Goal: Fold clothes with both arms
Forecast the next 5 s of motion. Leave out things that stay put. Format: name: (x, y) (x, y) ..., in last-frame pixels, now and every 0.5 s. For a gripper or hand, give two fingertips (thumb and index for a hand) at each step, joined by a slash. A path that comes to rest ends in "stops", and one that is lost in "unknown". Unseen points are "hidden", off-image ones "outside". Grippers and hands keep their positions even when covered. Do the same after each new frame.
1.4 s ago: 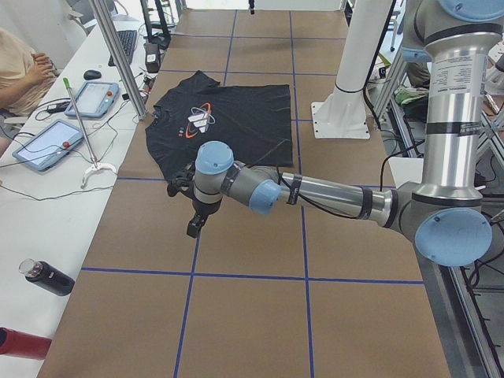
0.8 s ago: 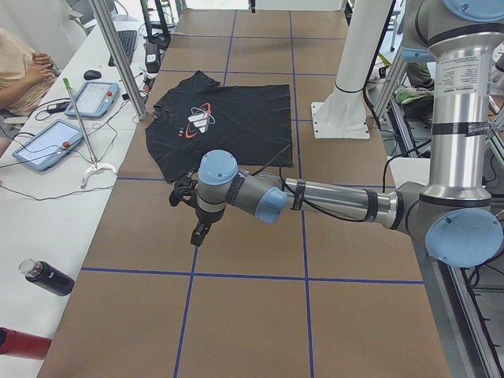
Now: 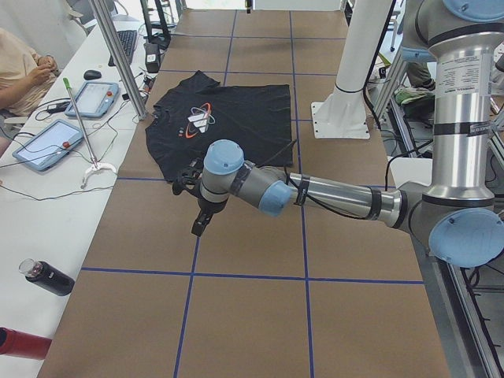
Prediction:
robot's left gripper: (199, 232)/(213, 209) (202, 227)/(215, 205) (202, 227)/(215, 204) (202, 226)/(216, 204) (202, 225)/(216, 203) (201, 224)/(215, 201) (201, 223)/(216, 201) (201, 221)/(215, 199) (200, 220)/(214, 198) (192, 202)/(206, 181) (185, 169)/(197, 150)
robot's right gripper: (250, 14)/(248, 8) (230, 32)/(230, 26) (208, 58)/(211, 51) (200, 72)/(204, 65) (197, 74)/(200, 69) (197, 74)/(199, 71) (196, 71)/(196, 71) (190, 80)/(190, 80) (189, 91)/(189, 91) (190, 94)/(192, 91) (206, 75)/(210, 70)

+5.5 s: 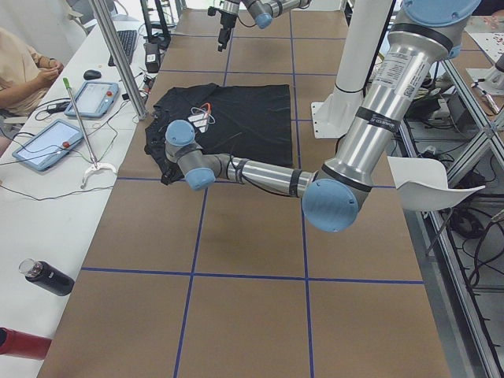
robot's left gripper: (169, 180)/(181, 162) (164, 187)/(175, 172) (170, 184)/(178, 169) (168, 183)/(173, 171) (165, 183)/(170, 172) (167, 182)/(171, 173) (167, 178)/(168, 177) (167, 159)/(167, 159) (181, 133)/(181, 132) (180, 131)/(180, 131) (181, 128)/(182, 119)

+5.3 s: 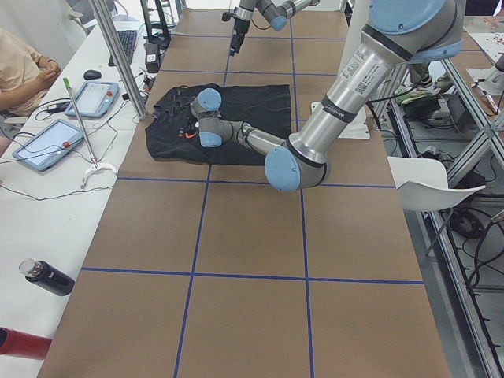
robot's left gripper: (188, 128)/(190, 110) (201, 129)/(202, 110) (206, 127)/(207, 107) (206, 127)/(207, 107) (205, 129)/(207, 109) (205, 130)/(206, 110) (205, 130)/(207, 110) (206, 127)/(207, 107) (233, 132)/(232, 112) (259, 139)/(257, 120) (281, 149)/(276, 133)
robot's right gripper: (233, 56)/(237, 53) (259, 68)/(266, 65) (282, 84)/(290, 80) (287, 88)/(293, 84) (285, 87)/(292, 84) (286, 87)/(290, 85) (287, 87)/(289, 86) (289, 84)/(289, 84) (290, 78)/(291, 78) (294, 75)/(294, 75) (295, 74)/(295, 74)

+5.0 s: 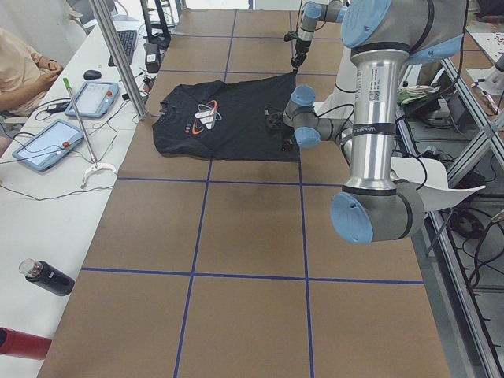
black printed T-shirt: (228, 120) (229, 119) (230, 119) (230, 119) (230, 119) (230, 119) (231, 117) (233, 116) (229, 116) (224, 117) (218, 117)
hand on the left: (51, 73)/(58, 75) (51, 73)/(58, 75) (51, 73)/(58, 75) (51, 73)/(58, 75) (51, 73)/(58, 75) (51, 73)/(58, 75) (51, 73)/(58, 74) (51, 73)/(58, 74) (46, 66)/(53, 68) (39, 57)/(46, 60) (32, 48)/(39, 51)
hand on the right: (49, 63)/(44, 65) (49, 63)/(44, 65) (49, 63)/(44, 65) (49, 63)/(44, 65) (49, 63)/(44, 65) (49, 63)/(44, 65) (49, 63)/(44, 65) (49, 62)/(44, 65) (46, 59)/(43, 63) (41, 55)/(41, 62) (36, 50)/(39, 60)
robot's left gripper: (283, 150)/(278, 134) (293, 156)/(287, 142) (298, 160)/(292, 147) (300, 161)/(295, 150) (299, 162)/(296, 154) (298, 160)/(297, 157) (297, 155)/(297, 154) (300, 143)/(300, 143) (307, 135)/(307, 135) (298, 125)/(298, 124) (260, 119)/(260, 118)
robot's right gripper: (295, 74)/(295, 74) (298, 74)/(298, 74) (298, 75)/(298, 74) (297, 74)/(297, 74) (297, 74)/(297, 74) (297, 74)/(297, 74) (297, 73)/(297, 73) (298, 68)/(298, 68) (298, 64)/(298, 64) (288, 58)/(288, 58) (266, 55)/(267, 55)

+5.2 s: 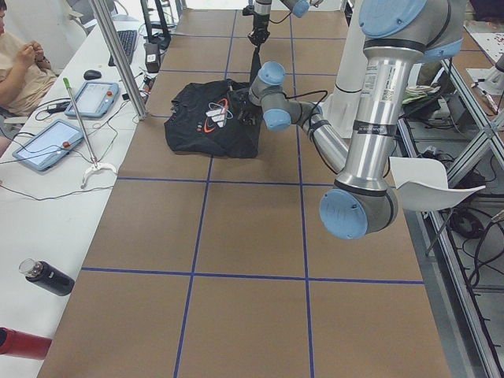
robot's left gripper: (244, 120)/(244, 120) (215, 126)/(215, 126) (199, 134)/(198, 133) (186, 137)/(186, 136) (179, 140)/(179, 140) (177, 145)/(177, 144) (177, 147)/(177, 146) (177, 147)/(176, 146) (176, 148)/(175, 145) (176, 145)/(175, 141) (177, 143)/(176, 139)
robot's right gripper: (258, 53)/(258, 53) (237, 50)/(237, 50) (220, 52)/(220, 52) (205, 63)/(205, 63) (200, 67)/(200, 67) (200, 69)/(200, 69) (198, 69)/(198, 69) (197, 69)/(197, 69) (193, 70)/(198, 68) (204, 73)/(216, 70) (232, 76)/(243, 74)

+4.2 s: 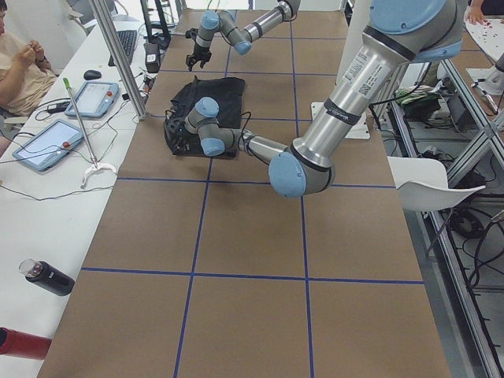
black printed T-shirt: (206, 118) (206, 118) (206, 118) (206, 118) (206, 118) (206, 118) (213, 114) (221, 111) (232, 107) (245, 105) (258, 102)
robot's left gripper: (176, 147)/(175, 143) (177, 144)/(176, 139) (177, 143)/(176, 138) (177, 142)/(176, 138) (178, 142)/(176, 138) (178, 142)/(177, 138) (178, 142)/(177, 137) (179, 141)/(177, 136) (184, 127)/(183, 122) (193, 117)/(192, 112) (206, 115)/(205, 109)
robot's right gripper: (192, 70)/(202, 68) (217, 74)/(228, 71) (237, 79)/(247, 76) (239, 81)/(248, 78) (238, 82)/(247, 80) (239, 83)/(244, 82) (243, 81)/(243, 81) (252, 71)/(253, 71) (285, 72)/(285, 72) (319, 76)/(319, 75) (312, 74)/(317, 70)

